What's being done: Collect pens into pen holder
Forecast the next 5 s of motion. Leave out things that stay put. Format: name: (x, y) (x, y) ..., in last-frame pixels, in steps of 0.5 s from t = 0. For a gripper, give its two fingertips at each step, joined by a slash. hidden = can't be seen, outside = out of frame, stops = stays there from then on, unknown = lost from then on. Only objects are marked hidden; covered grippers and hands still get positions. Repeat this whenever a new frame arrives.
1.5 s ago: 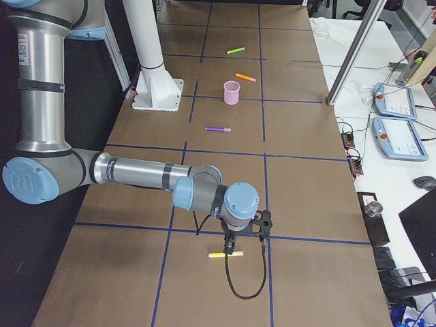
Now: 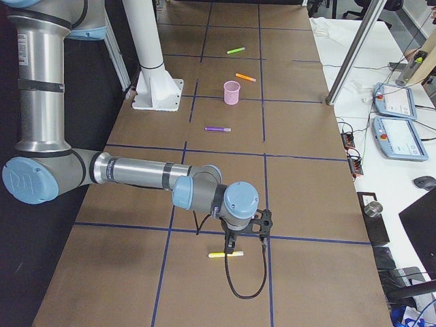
robot's left gripper: outside outside outside (243, 8)/(244, 13) (243, 23)/(245, 28) (242, 34)/(244, 40) (239, 43)/(242, 50) (238, 46)/(241, 52) (238, 47)/(240, 53) stops
robot's right gripper: (232, 220)/(229, 245) (232, 220)/(228, 245) (233, 219)/(230, 245) (238, 215)/(235, 240) (245, 211)/(243, 236) stops

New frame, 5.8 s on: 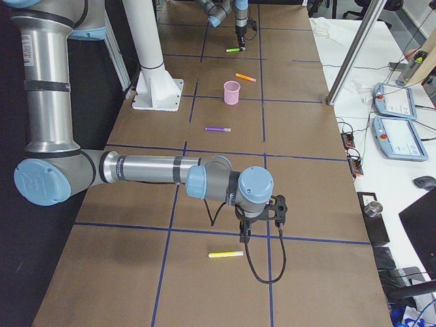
green highlighter pen: (236, 50) (241, 46) (244, 44) (243, 45) (242, 45) (241, 52) (240, 63) (239, 71) (238, 79) (236, 86) (229, 89)
robot's left gripper: (239, 51)/(239, 52) (240, 48)/(240, 49) (253, 44)/(252, 45) (256, 41)/(255, 42) (250, 42)/(249, 43) (241, 51)/(240, 51) (243, 61)/(242, 61) (246, 68)/(245, 69) (247, 74)/(246, 75) (245, 75)/(241, 78) (244, 70)/(237, 75)
robot's right gripper: (245, 210)/(243, 235) (245, 209)/(243, 235) (245, 210)/(243, 235) (244, 209)/(242, 235) (245, 208)/(243, 234) (245, 209)/(245, 234) (244, 217)/(245, 242) stops

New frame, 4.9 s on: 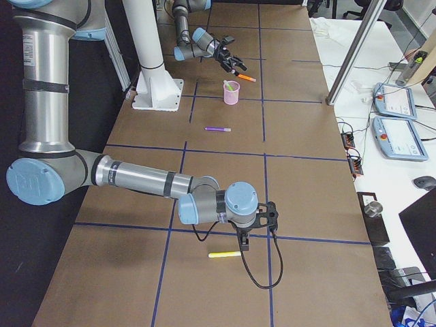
yellow highlighter pen: (225, 254) (225, 254) (225, 254) (225, 254) (225, 254) (225, 254) (225, 254) (225, 254) (226, 253) (229, 249) (232, 244)
robot's left gripper: (245, 71)/(238, 76) (249, 56)/(241, 60) (260, 47)/(255, 51) (254, 47)/(250, 52) (249, 50)/(245, 56) stops
robot's right gripper: (243, 218)/(244, 243) (242, 221)/(243, 246) (239, 229)/(240, 253) (235, 237)/(238, 261) (233, 239)/(237, 261) (234, 239)/(238, 261) (233, 240)/(237, 263) (233, 243)/(236, 264) (233, 246)/(235, 261) (234, 250)/(235, 257) (235, 249)/(236, 253)

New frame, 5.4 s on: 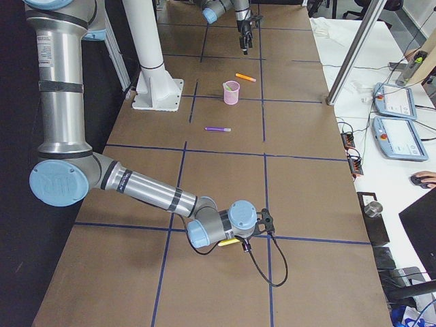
yellow highlighter pen: (235, 240) (256, 208) (267, 169) (268, 131) (258, 106) (250, 93) (244, 88) (237, 84) (235, 86) (233, 89) (233, 90)
robot's left gripper: (249, 50)/(244, 57) (246, 57)/(241, 64) (246, 64)/(240, 72) (249, 68)/(243, 76) (251, 72)/(246, 79) stops
robot's right gripper: (243, 235)/(244, 239) (262, 207)/(263, 211) (276, 163)/(278, 167) (274, 123)/(276, 126) (264, 98)/(266, 101) (253, 78)/(254, 81) (241, 68)/(242, 71) (243, 72)/(244, 74) (242, 77)/(243, 79) (235, 75)/(239, 80) (234, 66)/(242, 78)

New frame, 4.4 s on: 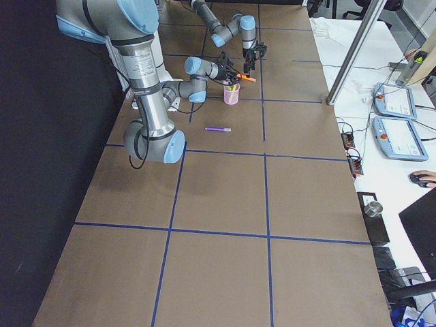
robot's left gripper: (251, 72)/(246, 79) (251, 72)/(246, 79) (251, 73)/(246, 80) (251, 76)/(247, 83) (250, 78)/(246, 84) (249, 79)/(246, 84) (249, 82)/(248, 83) (249, 80)/(248, 82) (254, 69)/(253, 70) (257, 59)/(256, 59) (252, 62)/(250, 61)
robot's right gripper: (237, 76)/(239, 80) (233, 68)/(241, 79) (241, 69)/(249, 81) (248, 75)/(256, 88) (250, 75)/(258, 88) (251, 75)/(258, 88) (251, 75)/(259, 88) (251, 75)/(259, 89) (251, 84)/(256, 98) (249, 96)/(253, 110) (247, 102)/(249, 117)

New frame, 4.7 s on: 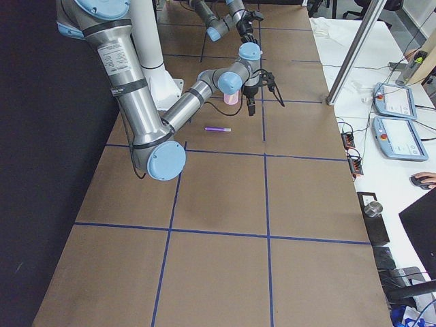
robot's left gripper: (256, 59)/(254, 59) (251, 64)/(249, 64) (247, 71)/(246, 71) (243, 78)/(241, 78) (241, 83)/(239, 83) (239, 84)/(237, 84) (242, 79)/(232, 78) (247, 66)/(237, 66) (253, 50)/(245, 52) (255, 38)/(249, 41) (256, 36)/(251, 39)
robot's right gripper: (248, 101)/(251, 115) (247, 102)/(249, 117) (247, 102)/(249, 117) (247, 102)/(249, 117) (247, 102)/(249, 117) (247, 102)/(249, 116) (247, 102)/(249, 117) (244, 104)/(245, 118) (237, 109)/(236, 122) (233, 115)/(233, 127) (231, 120)/(230, 132)

